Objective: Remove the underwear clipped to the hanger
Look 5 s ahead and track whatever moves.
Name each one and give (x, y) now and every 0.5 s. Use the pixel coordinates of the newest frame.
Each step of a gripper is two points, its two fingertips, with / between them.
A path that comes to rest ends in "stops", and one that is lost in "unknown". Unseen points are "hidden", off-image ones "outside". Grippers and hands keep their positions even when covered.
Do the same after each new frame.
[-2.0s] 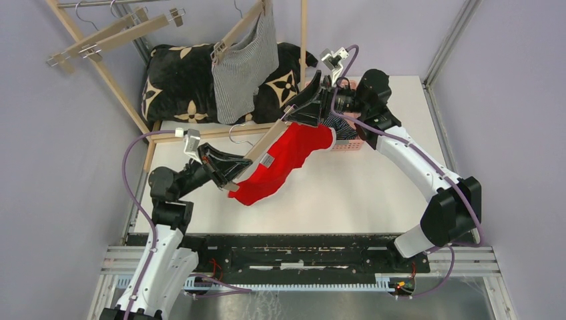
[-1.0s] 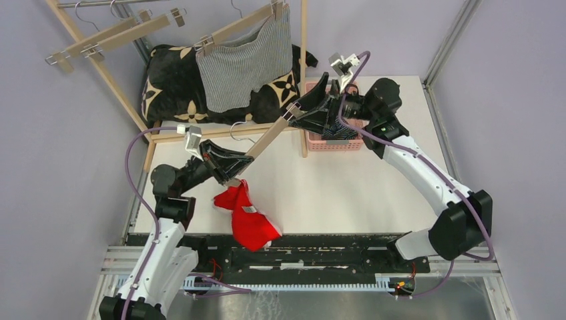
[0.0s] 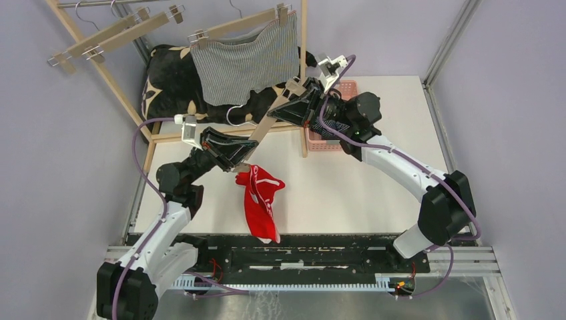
red underwear: (260, 201) (262, 195) (265, 187) (267, 187) (270, 193) stops
wooden clip hanger: (266, 125) (267, 123) (267, 122) (269, 121) (270, 121) (270, 121) (270, 121) (270, 121) (238, 127) (204, 132) (187, 134)
robot's left gripper: (257, 139)/(257, 140) (253, 135)/(258, 143) (241, 143)/(250, 152) (246, 146)/(254, 154) (251, 150)/(253, 152) (244, 136)/(254, 151) (251, 139)/(256, 146) (254, 144)/(256, 147) (218, 136)/(219, 137) (194, 151)/(196, 151) (178, 151)/(180, 151)
robot's right gripper: (269, 110)/(268, 108) (268, 110)/(268, 108) (274, 106)/(274, 104) (274, 105)/(274, 102) (275, 104)/(275, 102) (274, 104)/(274, 102) (272, 106)/(272, 104) (271, 107)/(271, 104) (285, 132)/(292, 122) (273, 180)/(280, 170) (262, 202)/(274, 182)

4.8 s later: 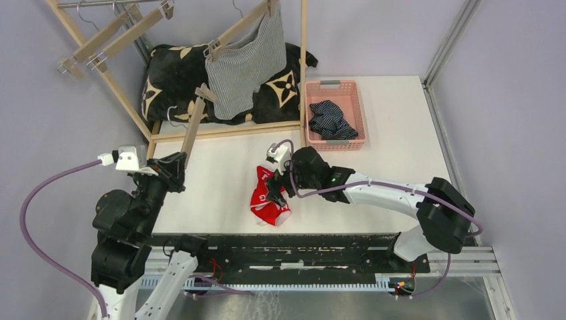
red underwear: (272, 195) (270, 198) (274, 171) (332, 95) (331, 110) (331, 115) stops
wooden clip hanger: (190, 135) (180, 130) (169, 107) (180, 84) (159, 90) (165, 70) (187, 54) (180, 32) (183, 37) (175, 34) (161, 30)
robot's left gripper: (182, 151)/(184, 151) (173, 149)/(175, 149) (165, 127)/(167, 127) (174, 100)/(176, 100) (150, 112)/(153, 112) (160, 88)/(162, 88) (180, 69)/(183, 69) (175, 47)/(177, 47) (178, 51)/(181, 51) (169, 46)/(171, 47) (160, 41)/(162, 41)
robot's right gripper: (266, 197)/(278, 178) (267, 202)/(271, 195) (274, 160)/(274, 160) (332, 92)/(332, 92) (329, 98)/(329, 98) (332, 103)/(332, 103) (331, 103)/(331, 103) (332, 107)/(332, 107) (330, 105)/(330, 105) (329, 107)/(329, 107) (321, 111)/(339, 108)

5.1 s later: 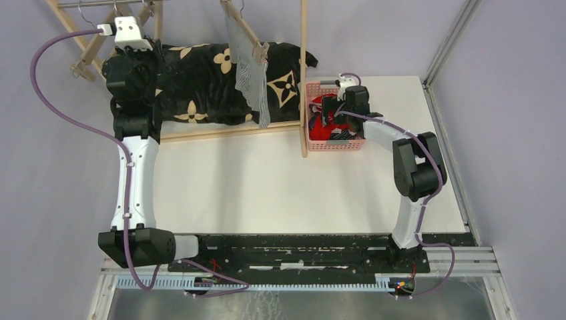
robot's left gripper: (156, 39)/(158, 39) (156, 41)/(165, 40) (138, 33)/(160, 31) (139, 28)/(162, 28) (213, 28)/(233, 31) (232, 17)/(252, 18) (243, 14)/(262, 13) (246, 14)/(265, 13) (234, 20)/(253, 17) (235, 30)/(248, 28) (241, 31)/(243, 30)
robot's right gripper: (322, 116)/(343, 113) (325, 107)/(348, 103) (327, 107)/(349, 103) (328, 103)/(351, 98) (323, 107)/(346, 101) (321, 111)/(345, 103) (323, 112)/(347, 104) stops

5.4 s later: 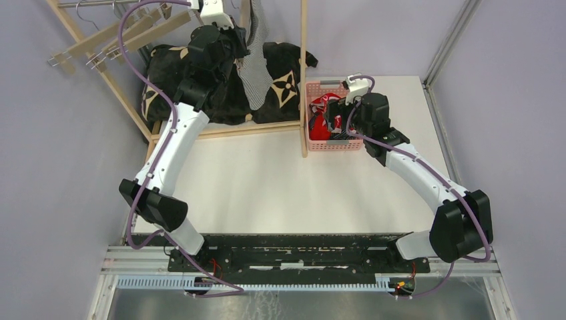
grey striped underwear: (254, 60) (255, 51) (243, 56) (239, 90) (239, 139) (262, 161) (269, 165) (281, 171) (282, 171) (277, 180) (234, 207)
wooden clip hanger: (244, 19) (246, 18) (232, 27) (229, 64) (235, 117) (255, 139) (266, 146) (273, 147) (273, 147) (274, 147) (274, 141)
robot's left gripper: (243, 30)/(243, 29) (244, 27)/(244, 27) (230, 36)/(230, 36) (224, 83)/(225, 83) (227, 136)/(228, 136) (243, 153)/(244, 153) (254, 157)/(254, 157) (257, 161)/(257, 161) (258, 161)/(258, 161) (258, 159)/(258, 159) (257, 155)/(257, 156)
robot's right gripper: (325, 114)/(349, 105) (325, 114)/(348, 105) (324, 116)/(347, 108) (323, 116)/(347, 108) (318, 122)/(340, 113) (308, 129)/(323, 113) (300, 137)/(307, 118) (298, 127)/(303, 105) (297, 123)/(298, 112) (298, 121)/(298, 120) (297, 129)/(300, 108)

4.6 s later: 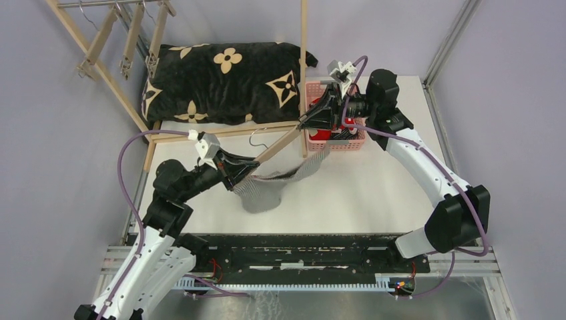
grey striped underwear: (276, 182) (242, 206) (279, 198) (268, 194) (270, 193) (272, 192) (274, 193) (277, 196) (286, 195) stops
wooden clip hanger: (274, 148) (275, 139) (276, 130) (271, 124) (269, 123) (267, 123) (266, 123) (267, 122) (267, 122) (268, 122) (266, 118)
robot's left gripper: (258, 160)/(259, 160) (257, 153)/(257, 154) (262, 146)/(262, 147) (256, 144)/(256, 144) (256, 141)/(256, 141) (251, 134)/(261, 148) (242, 144)/(257, 157) (252, 154)/(254, 156) (245, 139)/(258, 152) (253, 138)/(263, 148) (260, 147)/(260, 147)
robot's right gripper: (298, 122)/(298, 121) (297, 128)/(303, 108) (294, 117)/(297, 96) (281, 117)/(281, 98) (267, 114)/(267, 106) (264, 113)/(264, 113) stops

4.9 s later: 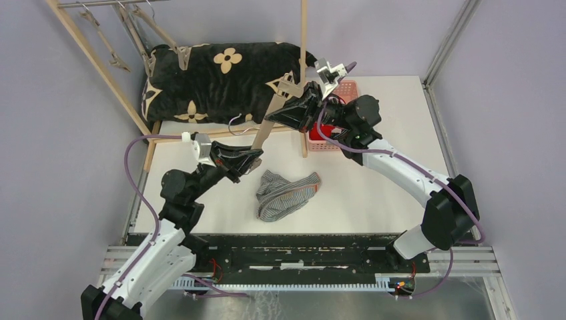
grey striped underwear: (286, 195) (286, 195) (285, 195) (283, 195) (279, 190) (297, 138) (327, 112) (330, 114) (329, 114) (327, 108) (325, 101)
wooden clip hanger: (269, 121) (243, 98) (235, 90) (232, 77) (222, 69) (194, 48) (193, 38) (196, 23) (194, 16) (187, 22) (189, 25)
robot's left gripper: (260, 147)/(261, 147) (235, 127)/(235, 127) (234, 121)/(235, 122) (231, 98)/(231, 98) (221, 91)/(222, 91) (197, 74)/(198, 74) (196, 62)/(196, 62) (198, 46)/(199, 46) (197, 33)/(197, 33) (192, 43)/(205, 40) (174, 45)/(203, 40)
robot's right gripper: (266, 113)/(266, 113) (274, 136)/(278, 123) (273, 190)/(286, 171) (272, 206)/(283, 188) (280, 194)/(280, 194) (309, 133)/(309, 133) (337, 110)/(337, 110) (337, 113)/(337, 113) (335, 113)/(335, 113) (333, 106)/(333, 106) (330, 99)/(334, 98)

